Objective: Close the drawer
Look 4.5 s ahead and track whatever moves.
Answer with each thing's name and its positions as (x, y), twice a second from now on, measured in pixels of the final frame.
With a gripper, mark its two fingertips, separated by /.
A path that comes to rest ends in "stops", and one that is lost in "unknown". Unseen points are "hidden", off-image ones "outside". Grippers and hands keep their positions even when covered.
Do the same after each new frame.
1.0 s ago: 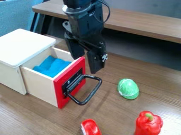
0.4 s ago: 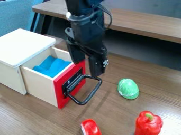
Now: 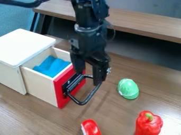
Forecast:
wooden drawer with red front and black handle: (52, 76) (52, 76) (52, 76) (49, 75) (45, 73) (38, 71) (30, 67) (23, 64) (22, 64) (22, 64)
black robot gripper: (80, 72)/(98, 85) (81, 78)/(98, 89) (78, 82)/(94, 93) (74, 81)/(89, 91) (68, 79)/(83, 88) (60, 74)/(75, 84) (50, 69)/(65, 79) (40, 65)/(55, 78) (48, 69)/(63, 81) (60, 74)/(74, 85)

